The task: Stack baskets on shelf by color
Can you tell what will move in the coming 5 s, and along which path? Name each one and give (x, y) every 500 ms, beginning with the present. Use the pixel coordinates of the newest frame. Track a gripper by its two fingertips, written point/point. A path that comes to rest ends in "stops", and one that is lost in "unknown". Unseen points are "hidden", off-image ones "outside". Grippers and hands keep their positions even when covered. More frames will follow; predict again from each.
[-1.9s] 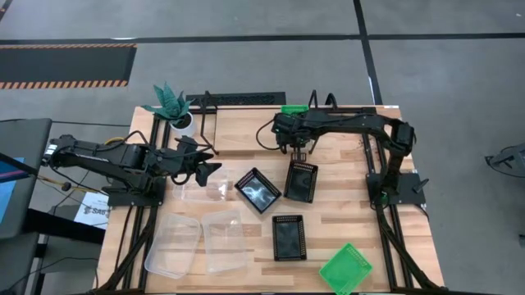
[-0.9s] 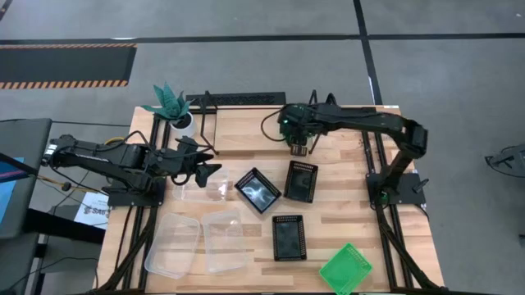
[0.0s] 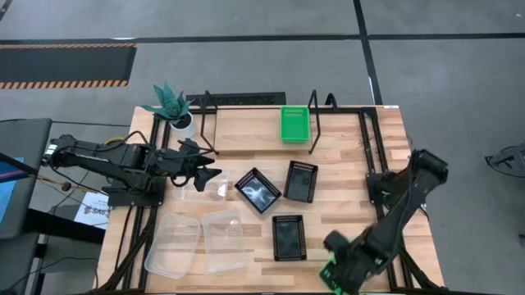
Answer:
green plastic basket: (345, 270) (346, 269) (346, 264) (342, 251) (334, 235) (326, 220) (316, 195) (303, 153) (297, 110) (295, 109) (296, 116)
robot's left gripper: (215, 162)/(221, 171) (214, 162)/(221, 170) (214, 162)/(221, 171) (213, 163)/(220, 170) (213, 161)/(220, 169) (213, 161)/(220, 169) (213, 162)/(220, 169) (213, 159)/(220, 167) (213, 158)/(220, 167) (212, 153)/(220, 161) (212, 151)/(220, 157)
robot's right gripper: (331, 274)/(341, 264) (322, 292)/(332, 282) (328, 285)/(332, 280) (327, 263)/(327, 263) (319, 240)/(319, 240) (312, 232)/(312, 232) (306, 219)/(306, 219) (294, 170)/(294, 170) (285, 125)/(285, 125) (290, 127)/(290, 127) (295, 133)/(295, 132)

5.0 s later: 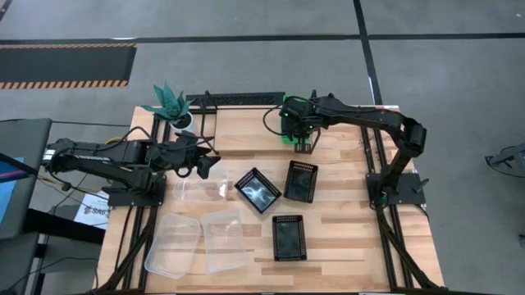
robot's left gripper: (212, 151)/(220, 157) (212, 151)/(220, 157) (212, 151)/(220, 157) (212, 151)/(220, 157) (212, 151)/(220, 157) (211, 150)/(220, 156) (211, 149)/(220, 156) (211, 149)/(220, 156) (212, 151)/(220, 158) (214, 158)/(221, 166) (215, 172)/(220, 181)
robot's right gripper: (295, 133)/(295, 133) (295, 134)/(296, 133) (296, 135)/(296, 134) (294, 135)/(295, 134) (292, 136)/(292, 135) (293, 134)/(293, 132) (294, 137)/(294, 136) (291, 137)/(291, 134) (288, 134)/(289, 124) (296, 158)/(299, 148) (306, 207)/(308, 196)

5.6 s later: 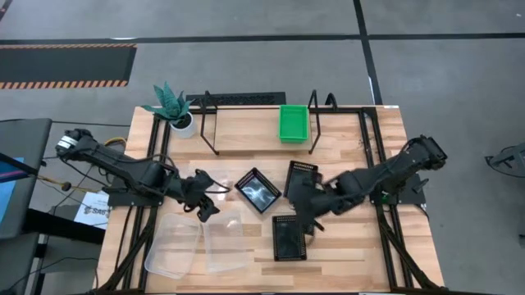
clear plastic basket: (201, 184) (201, 184) (201, 184) (201, 184) (201, 184) (204, 184) (235, 188) (253, 190) (258, 188) (258, 186) (259, 182)
black plastic basket: (258, 190) (258, 190) (258, 190) (258, 190) (258, 190) (258, 190) (278, 195) (296, 198) (300, 198) stops
black plastic basket: (301, 182) (301, 182) (301, 182) (301, 182) (301, 182) (301, 182) (308, 185) (324, 185) (329, 185) stops
robot's left gripper: (212, 202)/(219, 210) (198, 191)/(206, 198) (176, 174)/(189, 177) (178, 176)/(191, 179) (183, 179)/(196, 183) (174, 173)/(186, 180) (204, 184)/(215, 190) (230, 184)/(241, 188) (220, 174)/(230, 179) (199, 165)/(206, 168) (194, 165)/(200, 172)
robot's right gripper: (291, 208)/(294, 197) (244, 188)/(246, 178) (232, 185)/(234, 176) (235, 191)/(236, 182) (237, 193)/(238, 183) (239, 193)/(240, 184) (245, 194)/(245, 185) (260, 199)/(260, 190) (249, 202)/(252, 193) (231, 190)/(237, 184) (226, 190)/(233, 186)

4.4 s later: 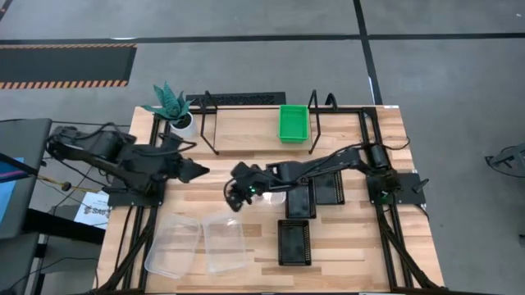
clear plastic basket: (258, 187) (258, 184) (261, 174) (251, 154) (242, 133) (235, 115) (235, 110) (233, 118) (231, 124) stops
robot's left gripper: (201, 166)/(209, 170) (195, 165)/(201, 171) (192, 165)/(198, 173) (189, 163)/(193, 171) (181, 156)/(184, 164) (177, 143)/(182, 149) (176, 136)/(182, 141) stops
robot's right gripper: (229, 191)/(234, 185) (225, 190)/(232, 185) (238, 189)/(239, 189) (225, 193)/(225, 193) (227, 166)/(227, 165) (236, 136)/(236, 136) (239, 132)/(239, 132) (234, 138)/(234, 138) (234, 142)/(234, 140) (231, 145)/(231, 135) (251, 139)/(255, 129)

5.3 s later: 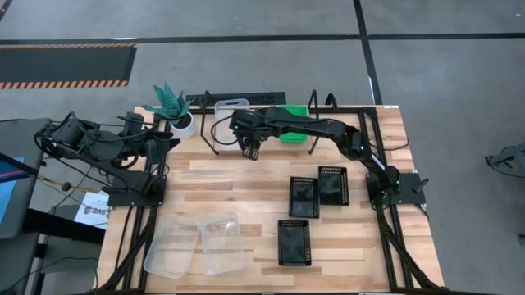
clear plastic basket: (222, 243) (222, 243) (222, 243) (222, 243) (222, 243) (222, 243) (222, 243) (222, 243) (224, 242) (226, 228) (225, 218)
robot's left gripper: (174, 135)/(181, 141) (175, 137)/(181, 142) (175, 137)/(181, 142) (175, 142)/(182, 149) (175, 147)/(180, 157) stops
robot's right gripper: (249, 140)/(252, 131) (252, 144)/(255, 135) (247, 146)/(249, 137) (238, 172)/(241, 163) (226, 251)/(224, 239) (239, 249)/(236, 234) (224, 214)/(223, 200) (225, 217)/(225, 204) (231, 215)/(231, 206) (243, 203)/(243, 203) (253, 209)/(254, 209)

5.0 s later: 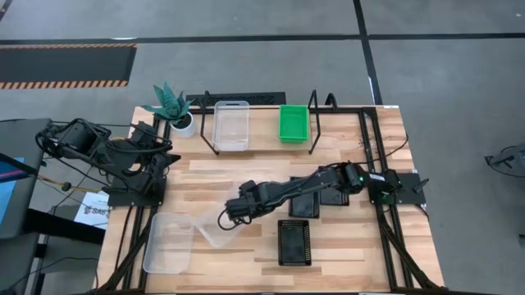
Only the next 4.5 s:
clear plastic basket: (225, 218) (228, 221) (228, 221) (228, 221) (228, 221) (239, 188) (228, 179) (220, 125) (232, 114) (234, 111)
robot's left gripper: (173, 149)/(181, 157) (173, 148)/(181, 157) (173, 147)/(181, 157) (172, 141)/(181, 148) stops
robot's right gripper: (253, 209)/(254, 209) (253, 211)/(259, 205) (261, 206)/(252, 198) (257, 204)/(246, 201) (259, 209)/(249, 207) (258, 207)/(257, 207) (250, 212)/(249, 212) (224, 142)/(224, 142) (228, 140)/(228, 140) (231, 135)/(231, 135)

